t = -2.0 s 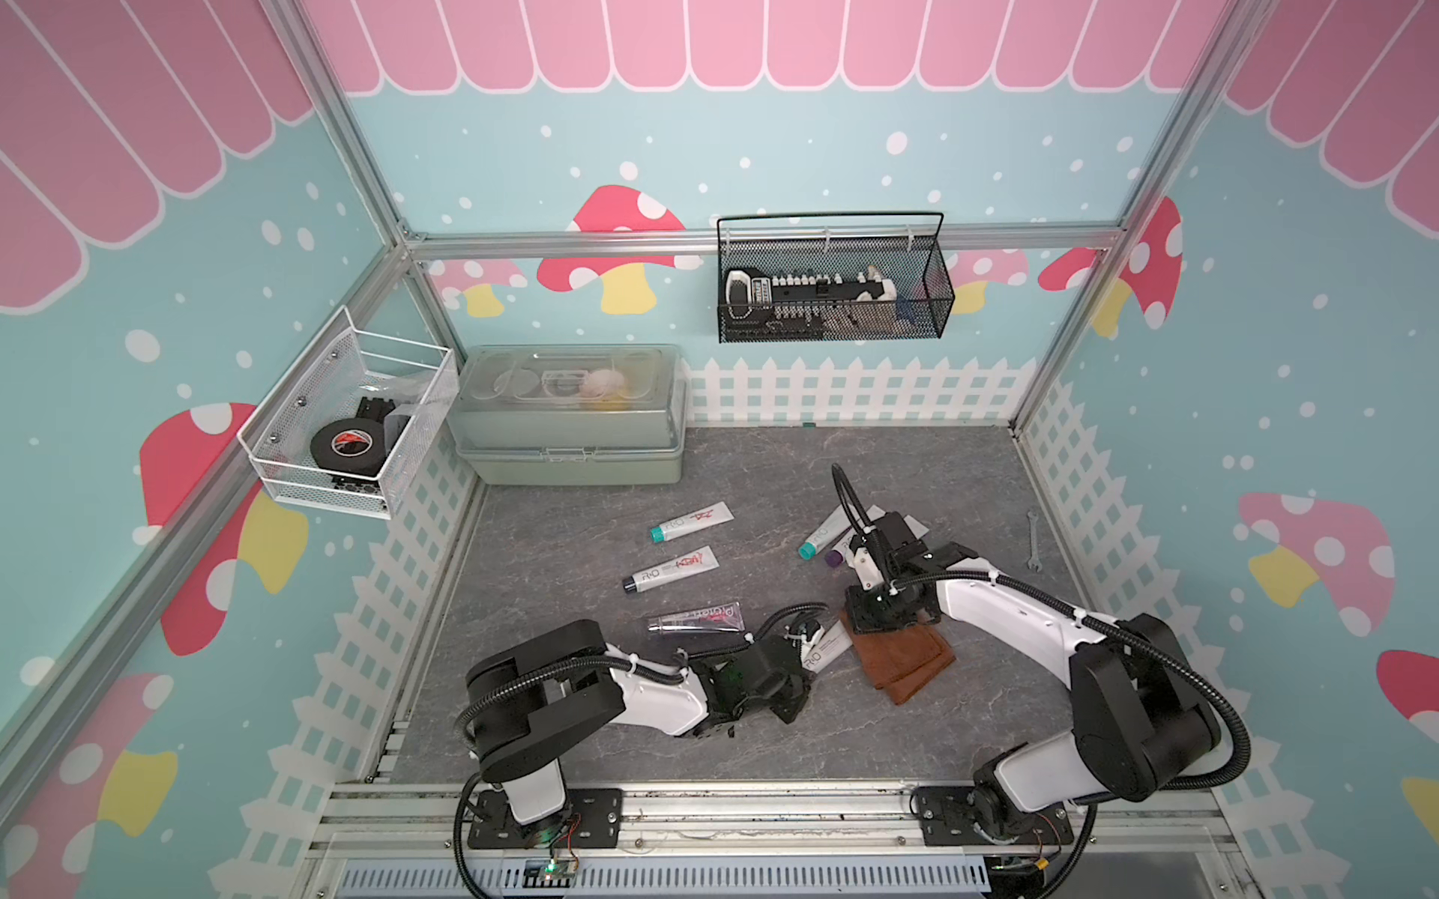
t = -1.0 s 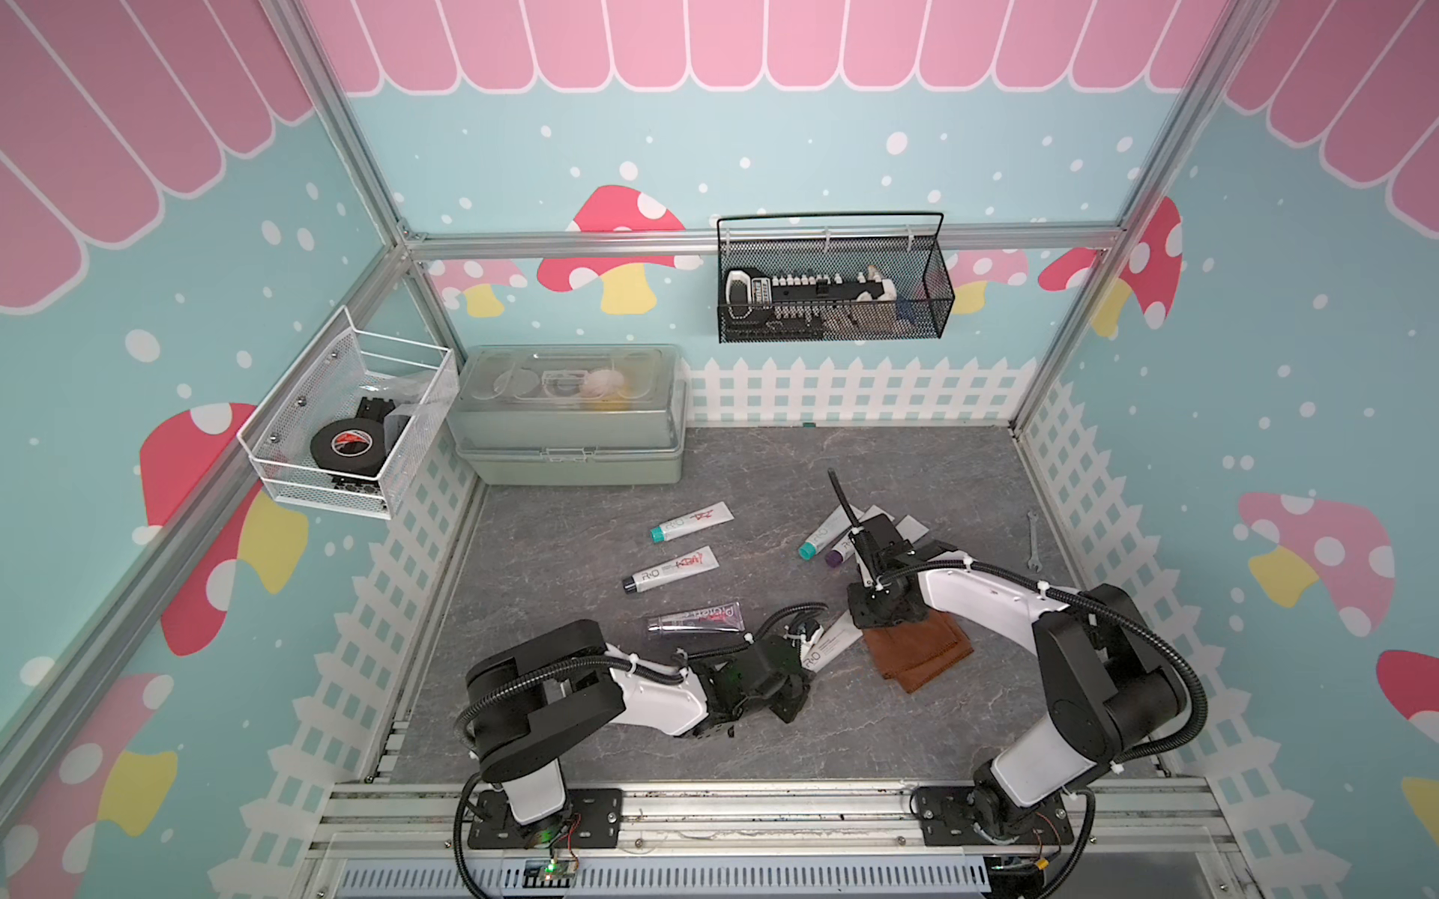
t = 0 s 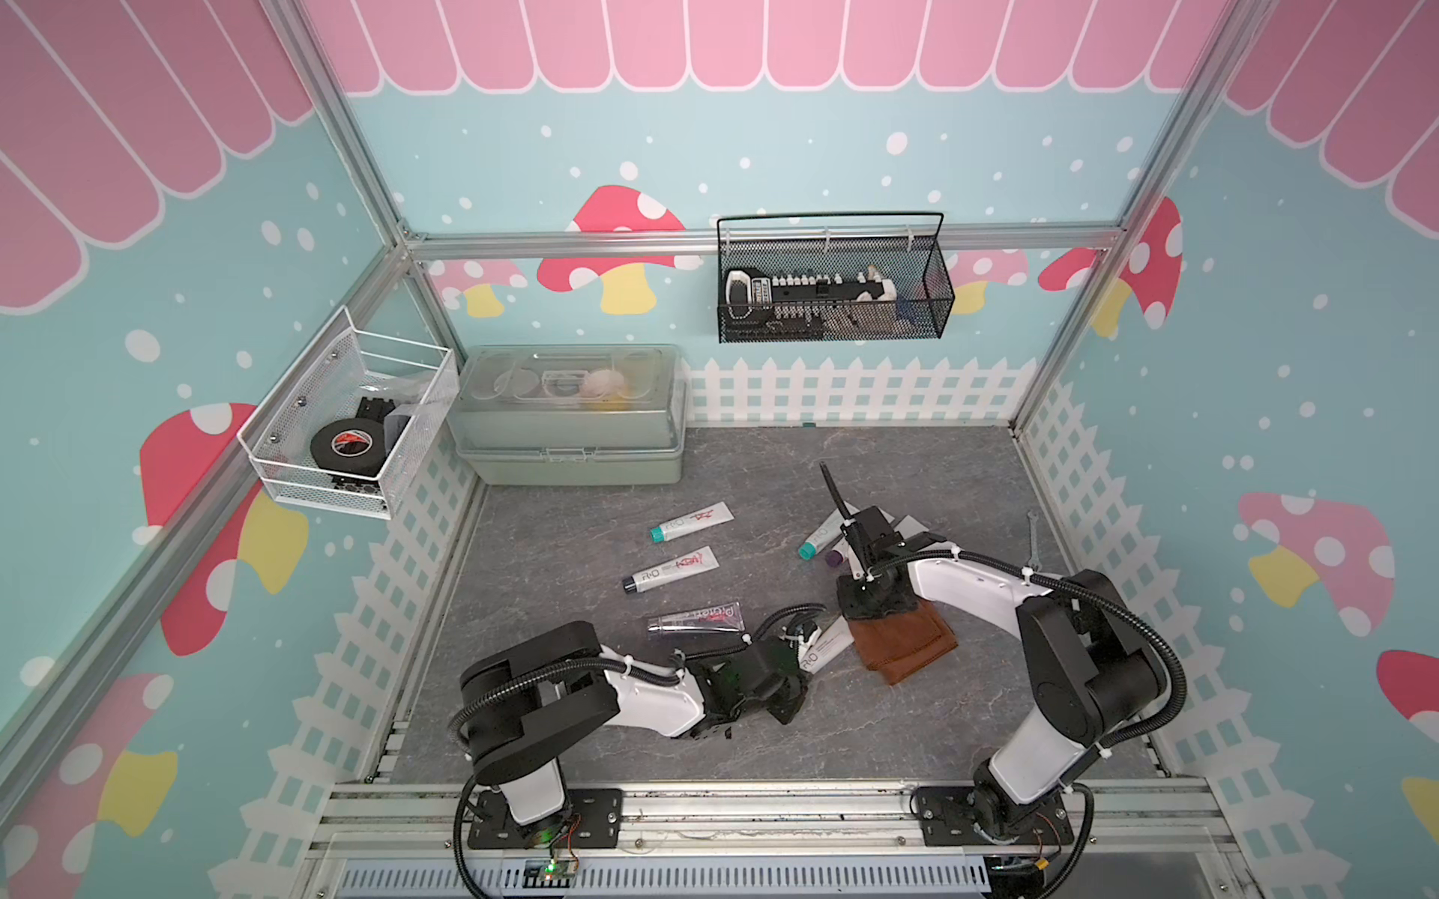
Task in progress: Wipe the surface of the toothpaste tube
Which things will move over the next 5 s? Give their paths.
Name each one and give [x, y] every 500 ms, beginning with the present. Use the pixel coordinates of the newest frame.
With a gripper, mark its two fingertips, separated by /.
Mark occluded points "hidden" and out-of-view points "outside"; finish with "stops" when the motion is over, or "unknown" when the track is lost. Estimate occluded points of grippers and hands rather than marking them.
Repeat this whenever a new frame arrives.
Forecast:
brown cloth: [899, 638] [953, 636] stops
white toothpaste tube with purple cap: [823, 650] [805, 636] [782, 576] [791, 524] stops
white toothpaste tube with pink-red cap: hidden hidden [726, 668] [726, 668] [726, 668] [726, 668] [726, 668] [735, 679] [785, 668] [816, 661] [814, 663]
robot's left gripper: [798, 668]/[808, 677] [779, 655]/[791, 664] [761, 605]/[774, 611] [774, 539]/[785, 545] [774, 536]/[797, 547] [737, 543]/[771, 557] [710, 644]/[746, 665] [726, 663]/[754, 681] [781, 661]/[792, 669] [799, 652]/[823, 676] [770, 668]/[796, 689]
robot's right gripper: [853, 611]/[858, 610] [909, 601]/[916, 601] [892, 574]/[925, 577] [892, 600]/[925, 604] [887, 606]/[919, 609] [878, 606]/[909, 608] [871, 610]/[901, 611] [871, 610]/[901, 611] [878, 611]/[909, 612] stops

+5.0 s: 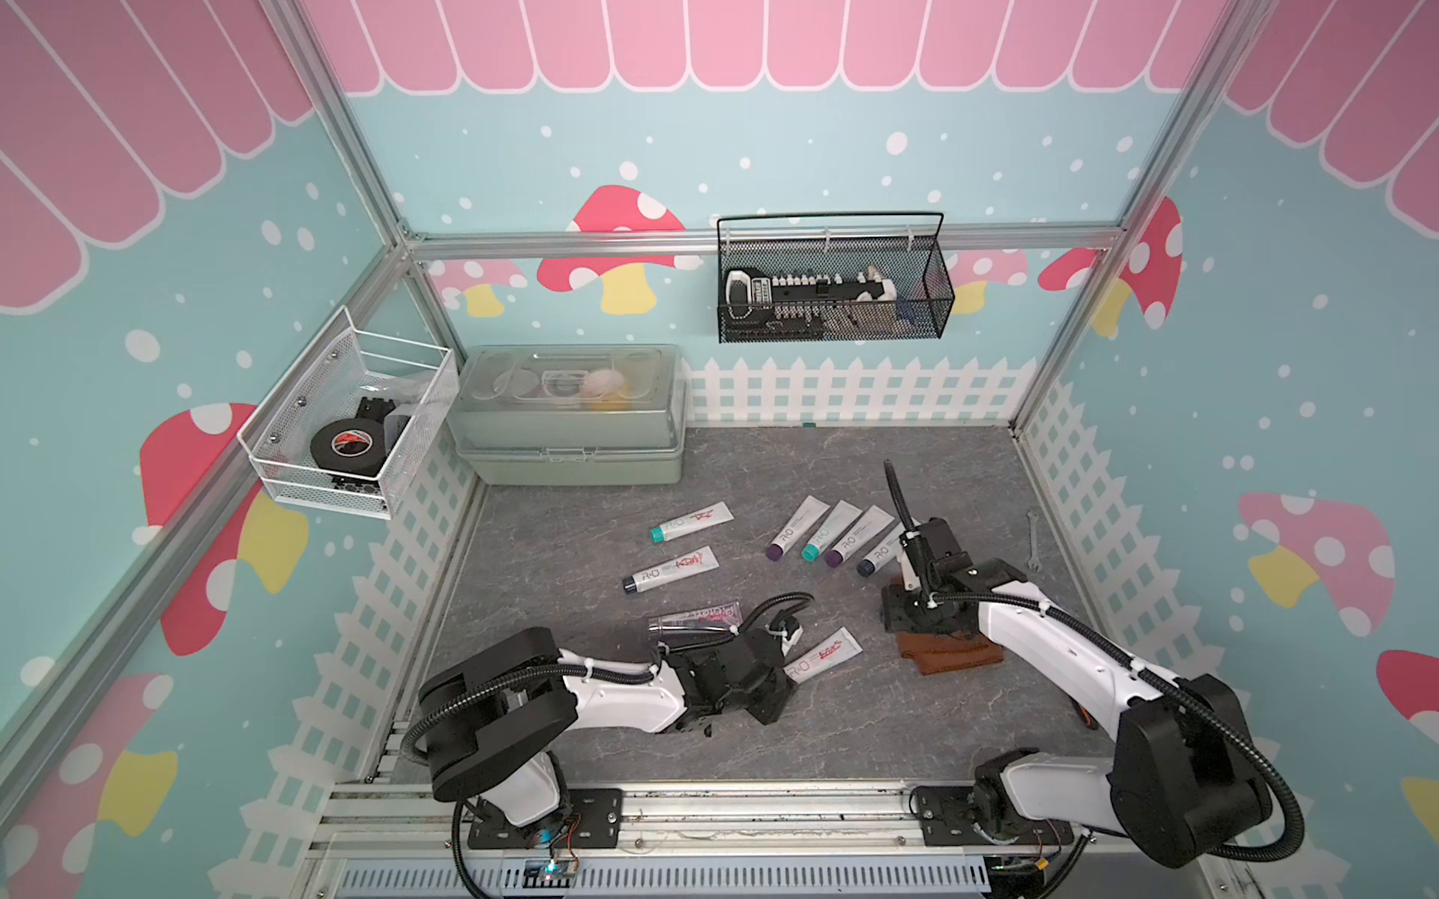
brown cloth: [947, 632] [947, 632] [944, 633] [912, 648] [894, 655] [898, 653] [888, 666] [897, 659] [881, 670] [888, 663] [876, 673]
robot's left gripper: [770, 668]/[796, 689] [786, 670]/[800, 681] [789, 673]/[802, 683] [801, 679]/[813, 690] stops
robot's right gripper: [882, 615]/[914, 616] [883, 588]/[912, 588] [898, 600]/[909, 600] [866, 615]/[868, 616] [841, 637]/[843, 637] [859, 625]/[862, 625] [833, 647]/[835, 646] [860, 630]/[862, 629] [827, 653]/[829, 652] [853, 634]/[856, 633] [837, 642]/[840, 642]

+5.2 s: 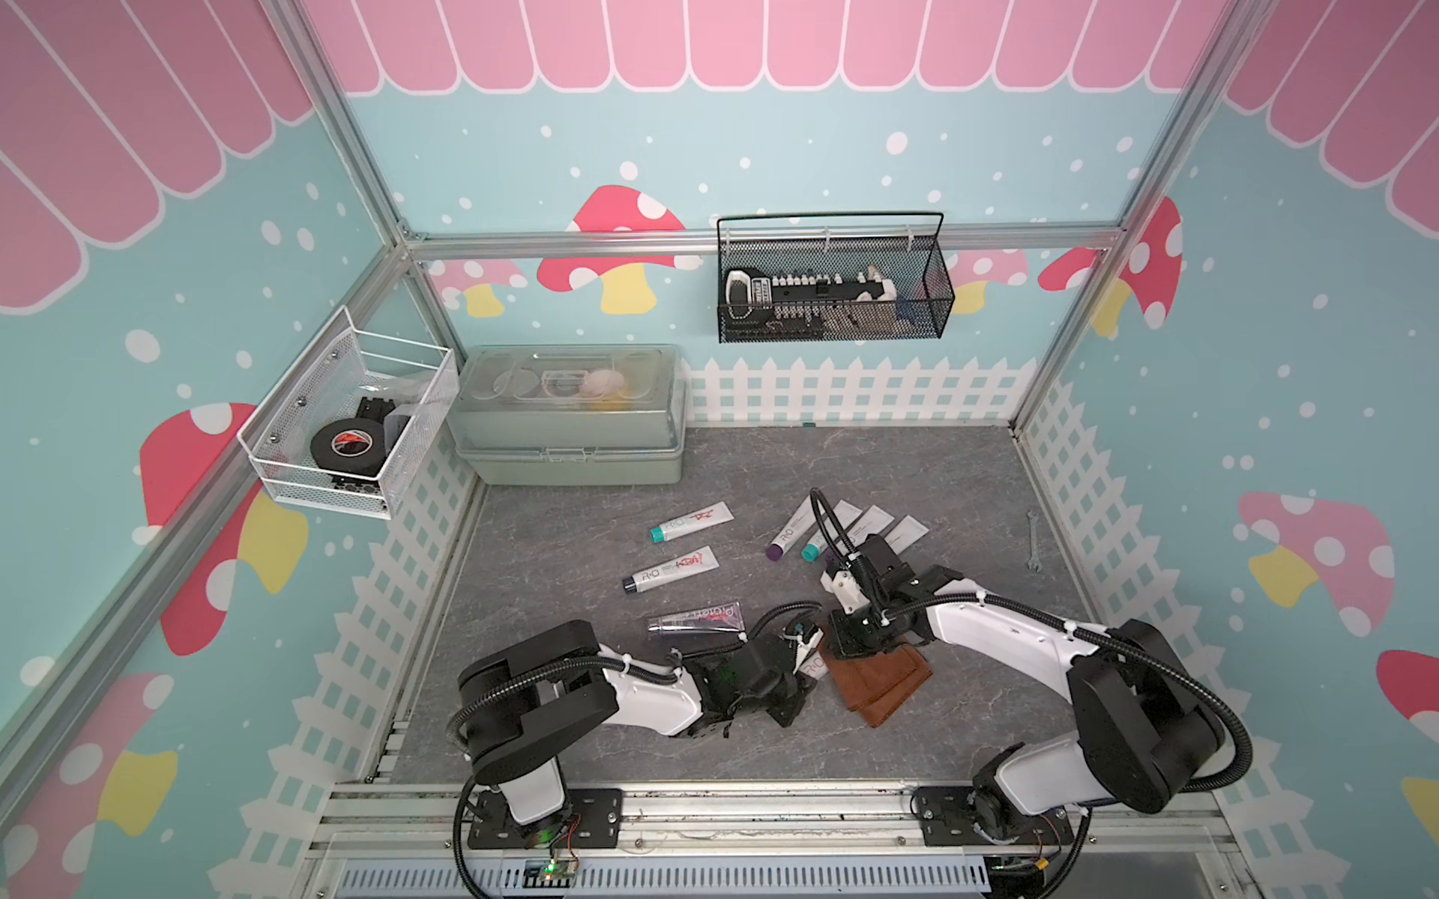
brown cloth: [872, 676] [890, 658] [884, 656] [886, 658] [898, 651] [879, 662] [902, 650] [893, 658] [903, 657] [894, 660] [912, 652]
robot's right gripper: [827, 649]/[829, 649] [864, 627]/[866, 627] [841, 629]/[843, 629] [843, 631]/[844, 631] [865, 625]/[867, 625] [827, 644]/[828, 643] [858, 619]/[860, 619] [834, 640]/[837, 640] [862, 630]/[863, 630] [844, 629]/[846, 628] [856, 623]/[858, 623]

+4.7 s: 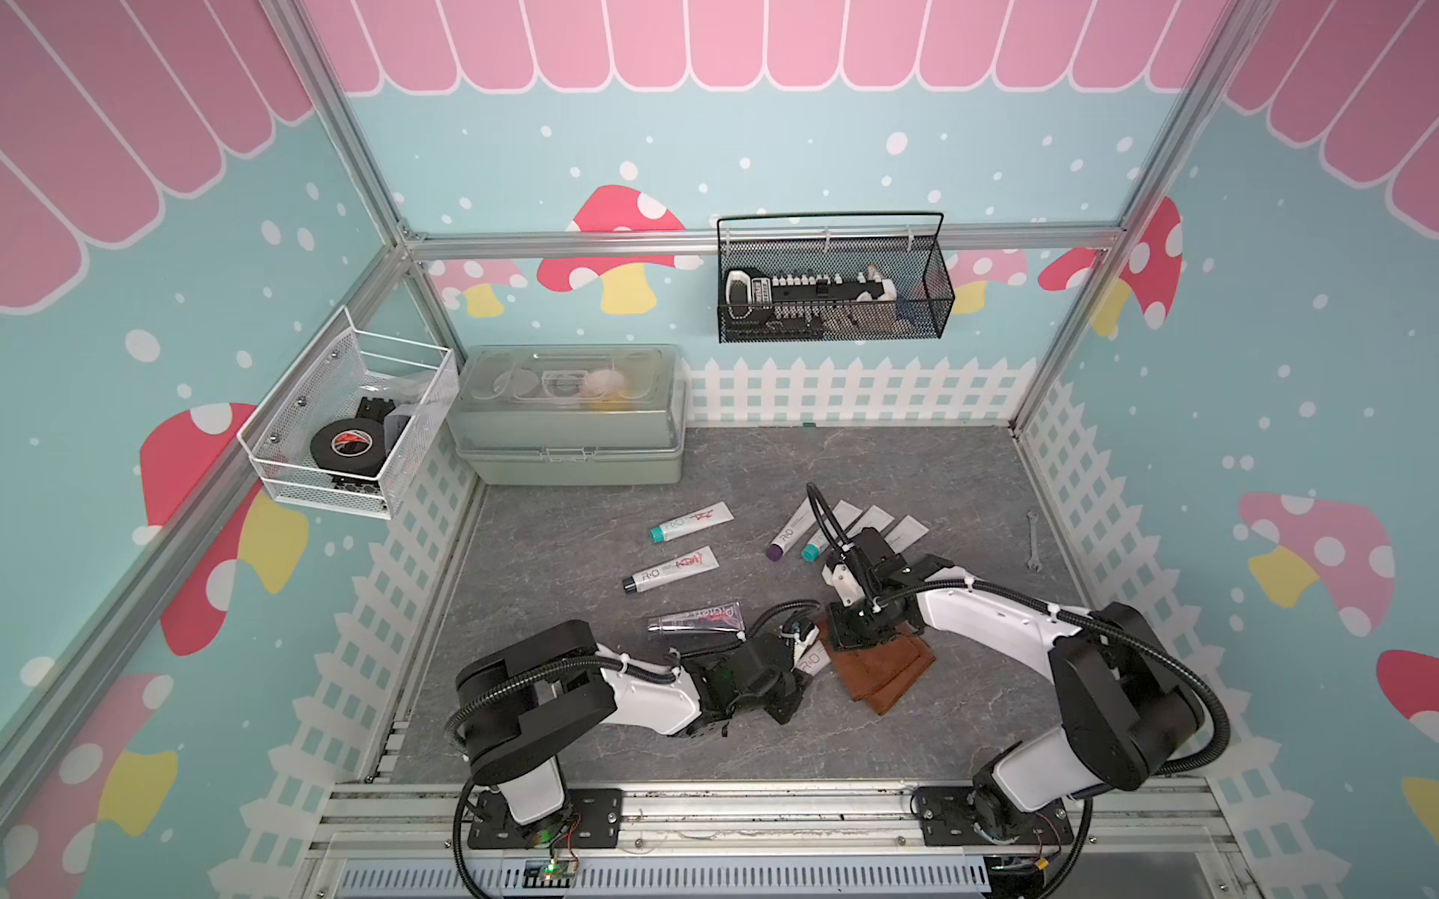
brown cloth: [877, 665] [928, 643] [942, 625] stops
white toothpaste tube with pink-red cap: [821, 654] [807, 644] [786, 620] [779, 562] [765, 519] stops
shiny purple toothpaste tube: [695, 620] [695, 620] [695, 620] hidden [695, 620] [695, 620] [695, 620] [697, 620] [699, 620] hidden [787, 650]
robot's left gripper: [797, 670]/[809, 680] [782, 662]/[794, 671] [764, 646]/[776, 654] [760, 569]/[773, 575] [751, 536]/[763, 540] [745, 529]/[771, 537] [716, 541]/[749, 548] [677, 599]/[712, 605] [691, 620]/[727, 628] [719, 635]/[741, 643] [808, 645]/[828, 660]
robot's right gripper: [831, 641]/[833, 641] [892, 616]/[895, 616] [890, 588]/[918, 588] [882, 586]/[919, 588] [875, 607]/[912, 607] stops

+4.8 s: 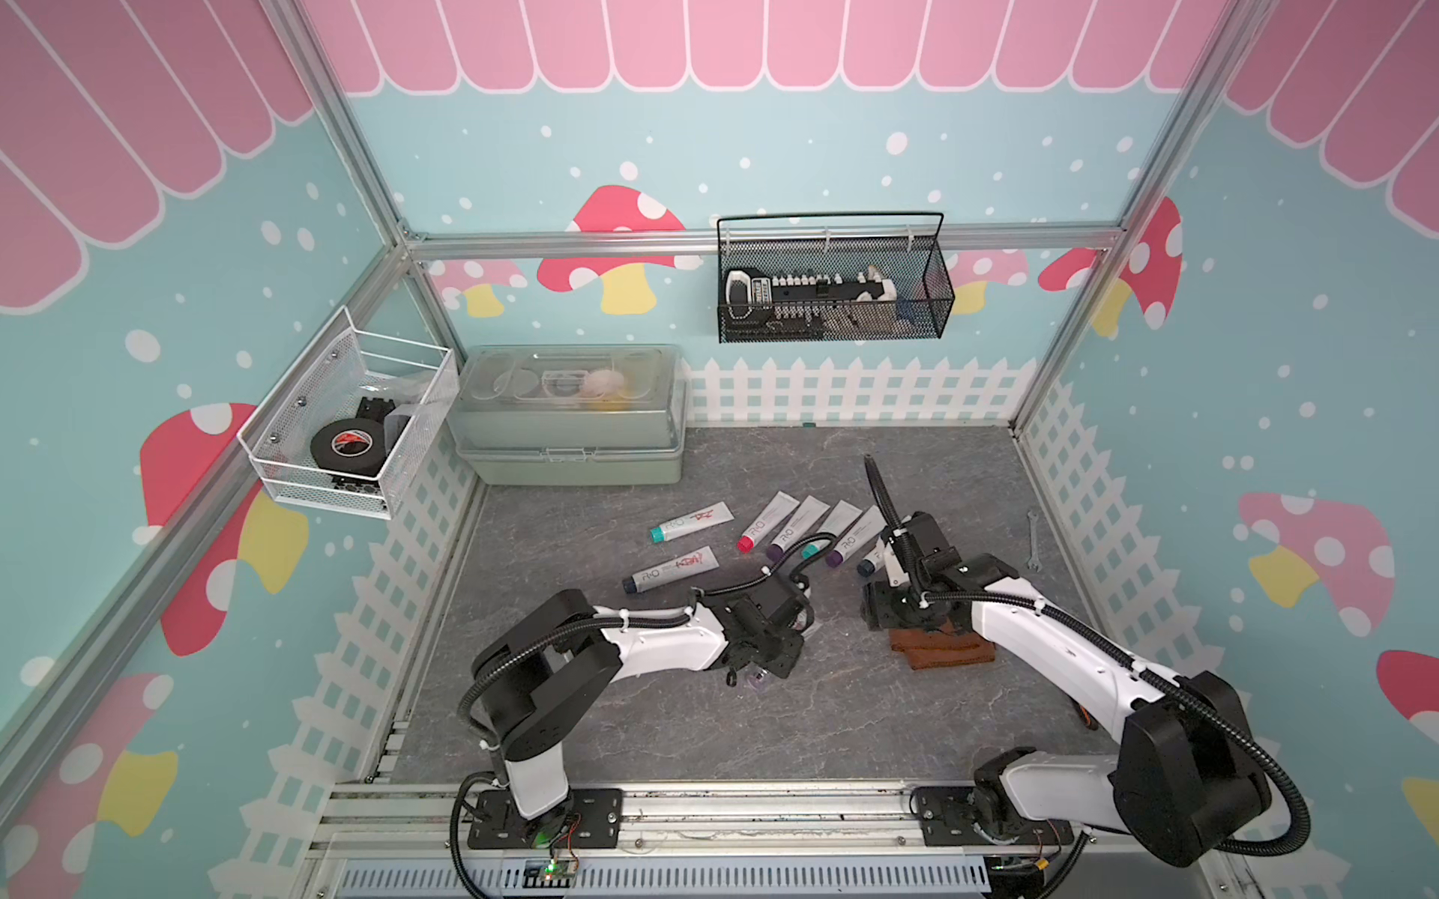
brown cloth: [940, 627] [940, 627] [940, 627] [940, 627] [936, 632] [906, 653] [891, 661] [889, 657] [872, 663] stops
shiny purple toothpaste tube: [778, 650] [800, 651] [815, 652] stops
robot's left gripper: [777, 642]/[797, 654] [790, 650]/[817, 672] [775, 664]/[803, 686] [793, 663]/[810, 676] stops
robot's right gripper: [864, 612]/[898, 610] [876, 615]/[912, 613] [876, 610]/[913, 609] [881, 593]/[914, 593] [897, 596]/[901, 596] [854, 622]/[856, 622] [840, 641]/[842, 640] [859, 627]/[861, 626] [826, 640]/[828, 639] [856, 620]/[858, 620] [830, 644]/[831, 643]

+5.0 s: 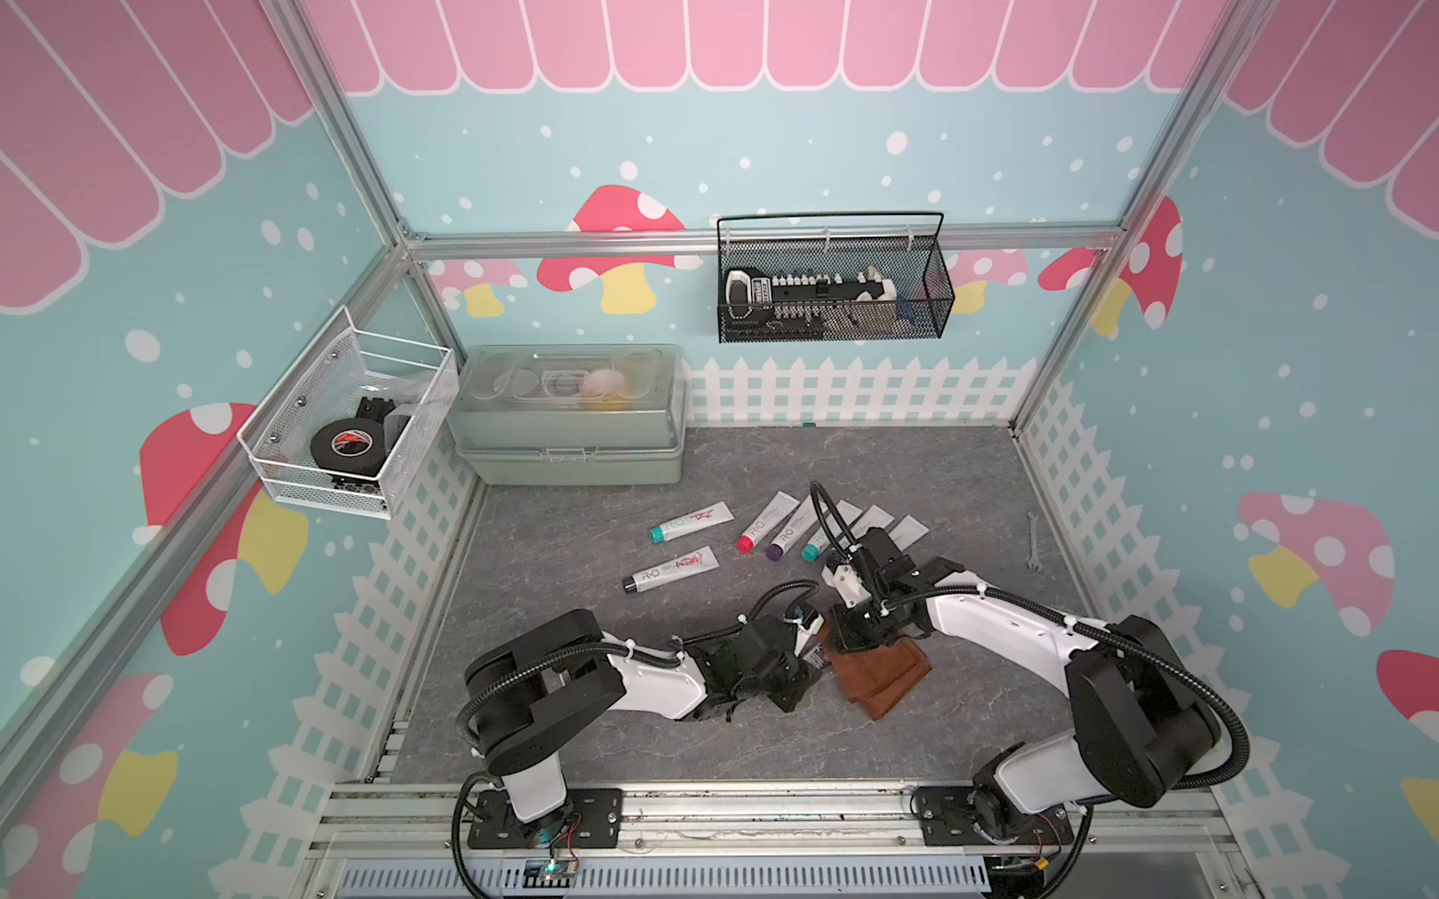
brown cloth: [875, 670] [897, 660] [890, 659] [879, 654] [887, 652] [894, 651] [897, 650] [883, 659] [887, 652] [892, 641] [888, 639]
robot's right gripper: [830, 644]/[831, 643] [853, 629]/[855, 629] [848, 629]/[849, 628] [831, 635]/[833, 635] [870, 621]/[871, 621] [833, 641]/[834, 641] [855, 625]/[856, 625] [842, 631]/[843, 631] [844, 625]/[846, 625] [858, 625]/[860, 625] [822, 626]/[824, 626]

